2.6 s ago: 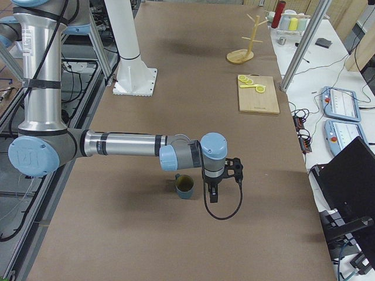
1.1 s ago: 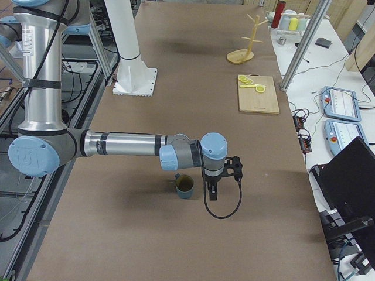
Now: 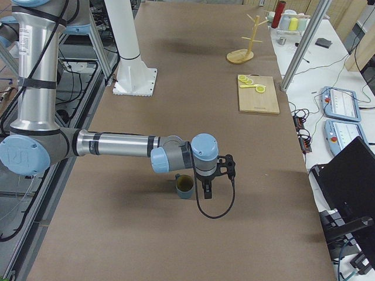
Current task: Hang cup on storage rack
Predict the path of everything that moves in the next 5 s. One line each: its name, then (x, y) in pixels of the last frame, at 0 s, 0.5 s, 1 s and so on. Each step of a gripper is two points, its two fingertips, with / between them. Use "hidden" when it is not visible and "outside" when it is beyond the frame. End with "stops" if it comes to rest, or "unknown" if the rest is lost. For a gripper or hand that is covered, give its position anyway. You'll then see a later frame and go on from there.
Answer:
dark blue cup with yellow interior: (185, 187) (185, 187) (185, 187) (185, 187) (185, 187) (185, 187) (190, 179) (198, 165) (210, 129) (207, 92) (203, 83)
robot's right gripper: (203, 176)/(205, 196) (194, 177)/(196, 197) (192, 177)/(193, 196) (188, 180)/(190, 199) (186, 186)/(187, 202) (188, 186)/(189, 199) (192, 189)/(192, 190) (207, 164)/(207, 165) (217, 125)/(218, 126) (213, 93)/(214, 94) (206, 83)/(207, 84)

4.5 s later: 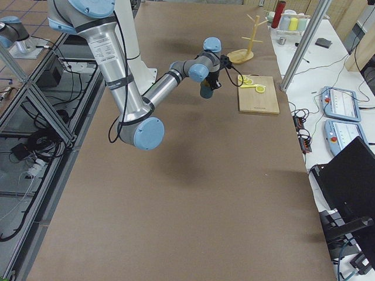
dark blue cup with yellow interior: (207, 89) (202, 82) (201, 78) stops
robot's left gripper: outside outside outside outside outside/(212, 1) (217, 10)/(213, 11) (220, 21)/(213, 21) (213, 43)/(204, 43) (204, 59)/(194, 60) (200, 67)/(190, 69) (199, 71)/(189, 73)
robot's right gripper: (213, 91)/(213, 92) (206, 83)/(207, 83) (205, 79)/(205, 80) (204, 76)/(206, 78) (207, 70)/(214, 78) (218, 84)/(225, 96) (221, 107)/(226, 122) (214, 131)/(219, 147) (210, 140)/(215, 157) stops

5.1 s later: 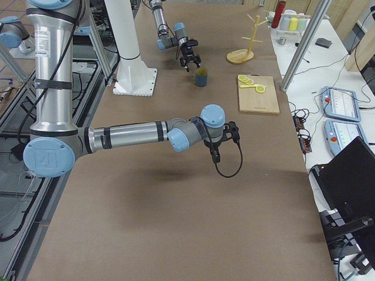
dark blue cup with yellow interior: (201, 77) (201, 77) (201, 76) (206, 71) (215, 61) (225, 52) (234, 44) (243, 39) (250, 35) (252, 31) (254, 27)
robot's left gripper: (199, 71)/(189, 74) (201, 72)/(192, 75) (198, 74)/(195, 75) (198, 70)/(195, 70) (203, 61)/(202, 61) (217, 50)/(216, 50) (227, 44)/(227, 42) (238, 37)/(239, 36) (242, 34)/(244, 32) (244, 29)/(246, 26) (247, 25)/(249, 22)

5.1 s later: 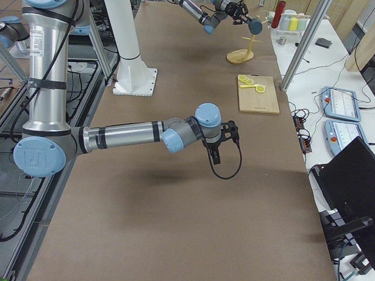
robot's left gripper: (248, 24)/(250, 21) (249, 25)/(251, 22) (249, 26)/(251, 23) (249, 26)/(251, 23) (248, 26)/(250, 23) (247, 26)/(249, 23) (244, 29)/(250, 19) (236, 26)/(242, 15) (231, 22)/(234, 10) (229, 16)/(228, 9) (231, 6)/(228, 6)

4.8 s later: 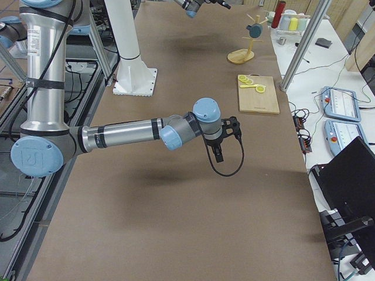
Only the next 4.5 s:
robot's left gripper: (230, 10)/(227, 8) (231, 2)/(229, 6) outside outside outside outside outside outside/(207, 1) stops
robot's right gripper: (214, 141)/(220, 159) (215, 144)/(220, 161) (215, 144)/(220, 162) (215, 144)/(220, 162) (215, 145)/(220, 163) (215, 158)/(219, 177) (211, 170)/(216, 190) (210, 172)/(214, 192) (207, 179)/(211, 199) (203, 184)/(207, 205)

